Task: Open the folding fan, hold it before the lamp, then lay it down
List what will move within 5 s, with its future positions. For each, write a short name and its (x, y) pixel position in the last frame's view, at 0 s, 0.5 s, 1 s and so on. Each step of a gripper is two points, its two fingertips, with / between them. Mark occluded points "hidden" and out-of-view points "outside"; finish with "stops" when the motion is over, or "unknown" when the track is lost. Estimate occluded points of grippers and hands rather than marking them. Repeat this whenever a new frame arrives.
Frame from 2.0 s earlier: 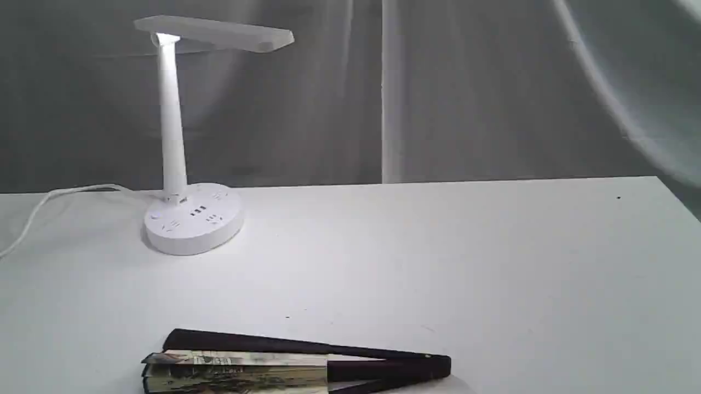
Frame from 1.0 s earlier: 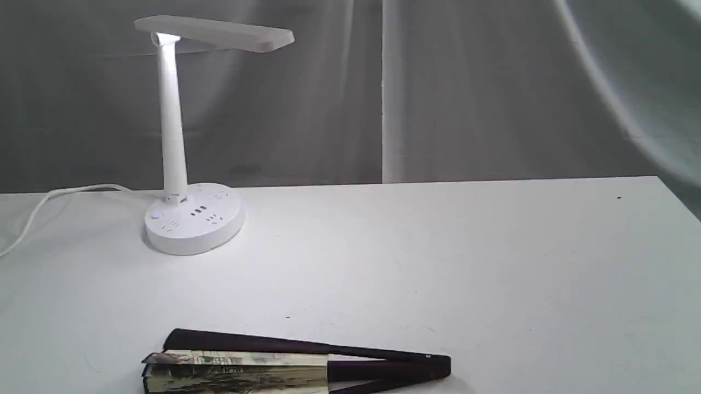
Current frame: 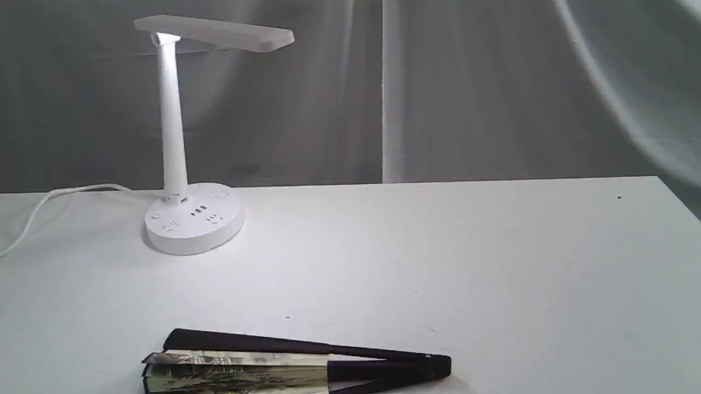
robot's right gripper: outside (506, 189)/(506, 189) (426, 244)/(426, 244) (354, 288)/(354, 288) (343, 316)/(348, 312) (328, 344)/(356, 318) (325, 352)/(353, 324) (329, 357)/(350, 336) (330, 350)/(343, 338) (319, 329)/(349, 312) (348, 327)/(381, 299)

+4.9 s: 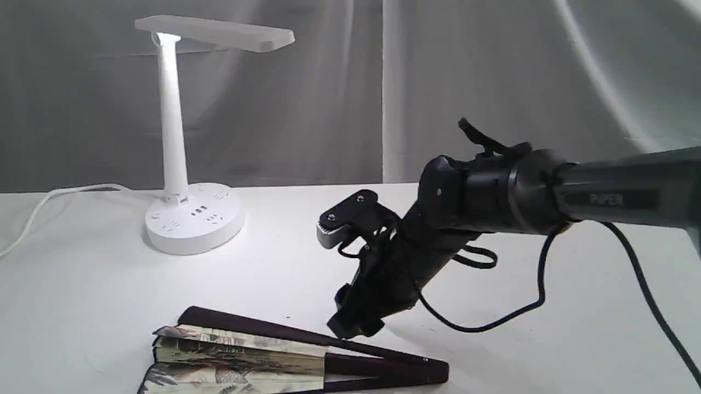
painted folding fan: (278, 359) (278, 359) (278, 359) (278, 359) (278, 359) (278, 359) (278, 359) (291, 344) (287, 343) (286, 340) (302, 340)
robot's left gripper: outside outside outside (29, 390)/(29, 390) (144, 374)/(144, 374) (157, 392)/(157, 392) outside (204, 373)/(204, 373) (234, 322)/(234, 322) (256, 284)/(256, 284) (304, 272)/(304, 272)
robot's right gripper: (343, 330)/(375, 302) (359, 301)/(389, 278) (360, 299)/(389, 276) (360, 299)/(389, 277) (361, 299)/(390, 277) (392, 288)/(409, 277) (455, 290)/(455, 290) (453, 353)/(453, 353) outside outside outside

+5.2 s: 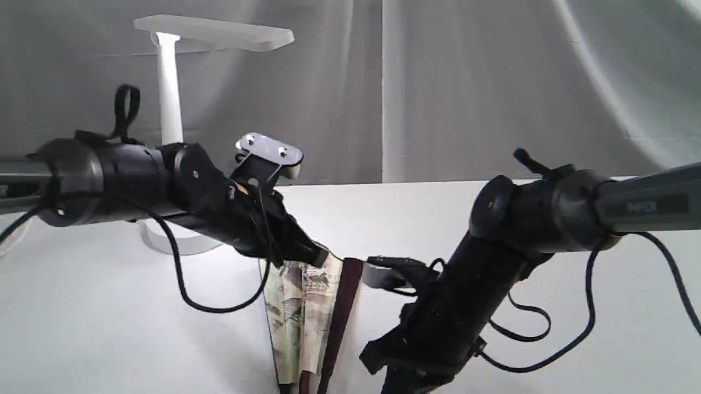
painted folding fan: (308, 339) (308, 339) (308, 339) (303, 339) (298, 339) (292, 339) (292, 340) (287, 340) (285, 340) (285, 340) (295, 334)
robot's left gripper: (301, 244)/(301, 244) (303, 242)/(303, 242) (327, 288)/(327, 288) (323, 297)/(323, 297) (307, 290)/(307, 290) (301, 288)/(301, 288) (300, 302)/(300, 302) (297, 287)/(297, 287) (295, 278)/(295, 278) (288, 296)/(288, 296) (284, 287)/(284, 287)
robot's right gripper: outside (352, 353)/(352, 353) (360, 349)/(360, 349) (362, 349)/(362, 349) (365, 348)/(365, 348) (367, 347)/(367, 347) (369, 348)/(369, 348) (351, 345)/(351, 345) (329, 330)/(369, 337) (293, 358)/(345, 359) (307, 375)/(330, 378)

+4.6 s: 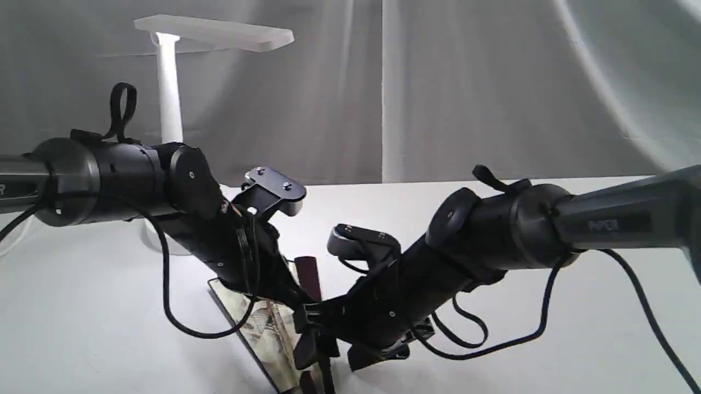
painted folding fan: (285, 340) (298, 332) (311, 324) (324, 315) (334, 271) (319, 246) (319, 246) (317, 241) (317, 236) stops
robot's left gripper: (289, 297)/(289, 297) (282, 279)/(282, 279) (277, 255)/(277, 255) (276, 259)/(276, 259) (246, 235)/(246, 235) (204, 300)/(204, 300) (186, 260)/(186, 260) (194, 245)/(194, 245) (237, 268)/(237, 268) (267, 267)/(267, 267) (263, 255)/(263, 255)
robot's right gripper: (298, 362)/(350, 363) (309, 375)/(322, 377) (316, 363)/(327, 364) (353, 329)/(362, 331) (359, 273)/(362, 275) (349, 247)/(352, 250) (349, 246)/(352, 250) (348, 241)/(350, 244) (347, 235)/(349, 239) (347, 235)/(349, 238) (345, 226)/(347, 230)

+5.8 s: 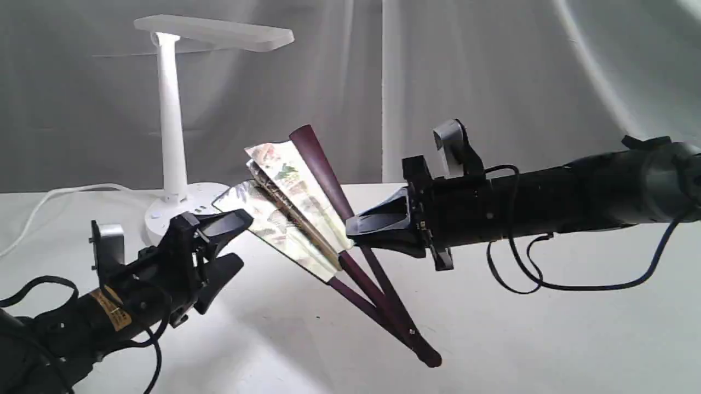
painted folding fan: (317, 233) (317, 232) (317, 231) (317, 229) (317, 228) (313, 227) (303, 226) (303, 229) (303, 229) (303, 229) (306, 240)
robot's left gripper: (241, 255)/(249, 214) (273, 217)/(280, 174) (262, 214)/(269, 175) (264, 210)/(267, 180) (264, 217)/(267, 198) (263, 204)/(264, 195) (260, 211)/(262, 190) (260, 201)/(261, 197) (260, 198)/(260, 195) (261, 198)/(261, 195) (263, 202)/(263, 200)
robot's right gripper: (346, 232)/(348, 236) (346, 233)/(348, 236) (343, 210)/(345, 214) (344, 215)/(346, 219) (343, 224)/(345, 228) (337, 221)/(339, 225) (323, 221)/(325, 225) (324, 222)/(326, 226) (324, 223)/(326, 227) (324, 223)/(326, 227) (318, 212)/(331, 241)

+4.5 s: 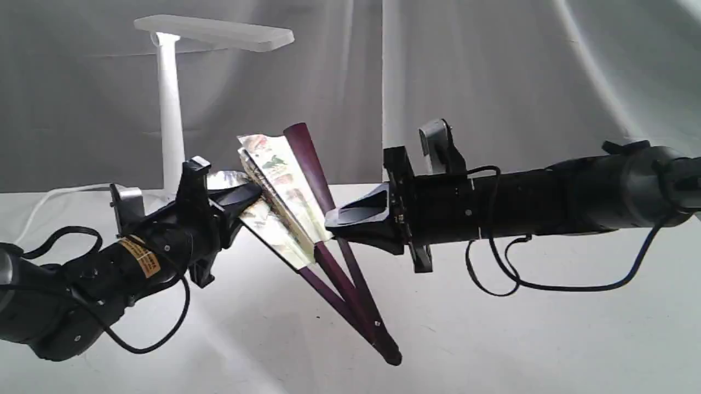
painted folding fan: (303, 229) (306, 240) (317, 254) (340, 269) (341, 293) (339, 314) (350, 305) (361, 303) (371, 305) (375, 299) (379, 281)
robot's left gripper: (261, 198)/(261, 195) (263, 202)/(263, 200) (276, 212)/(276, 211) (299, 222)/(299, 221) (307, 242)/(307, 241) (311, 265)/(311, 265) (317, 249)/(317, 249) (337, 253)/(337, 252) (348, 256)/(348, 256) (347, 257)/(347, 256) (336, 241)/(337, 240)
robot's right gripper: (324, 223)/(326, 227) (318, 212)/(331, 241) (321, 205)/(337, 237) (341, 207)/(356, 238) (386, 208)/(400, 237) (385, 218)/(400, 244) (375, 228)/(391, 253) (366, 232)/(382, 256) (360, 241)/(366, 251) (361, 239)/(363, 242) (385, 216)/(386, 219)

